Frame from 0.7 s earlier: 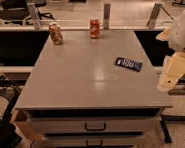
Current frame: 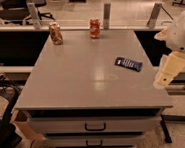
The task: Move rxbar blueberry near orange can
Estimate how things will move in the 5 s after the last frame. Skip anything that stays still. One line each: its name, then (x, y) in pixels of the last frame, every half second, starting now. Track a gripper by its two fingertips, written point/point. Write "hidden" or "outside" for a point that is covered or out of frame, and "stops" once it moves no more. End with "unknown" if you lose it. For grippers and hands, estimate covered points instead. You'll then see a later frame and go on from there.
white two-finger gripper: (157, 86)/(155, 37) (150, 82)/(152, 39) (143, 78)/(148, 40) (139, 72)/(147, 36) (139, 71)/(145, 37) (137, 72)/(143, 41) (133, 72)/(141, 42) (132, 73)/(140, 46) (130, 75)/(138, 49) (128, 76)/(136, 52) (126, 73)/(133, 54)

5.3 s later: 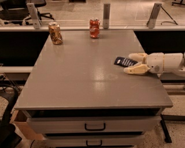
dark blue rxbar blueberry: (128, 63) (128, 63) (129, 63) (115, 59) (102, 54) (88, 50) (73, 47) (66, 48) (58, 49) (58, 51) (61, 58)
white two-finger gripper: (125, 70)/(130, 56) (125, 68)/(128, 57) (125, 66)/(127, 58) (111, 61)/(114, 53) (98, 57)/(101, 49) (83, 52)/(87, 44) (68, 47)/(71, 41) (60, 49)/(64, 42) (53, 50)/(56, 43) (51, 52)/(55, 44) (49, 55)/(55, 43)

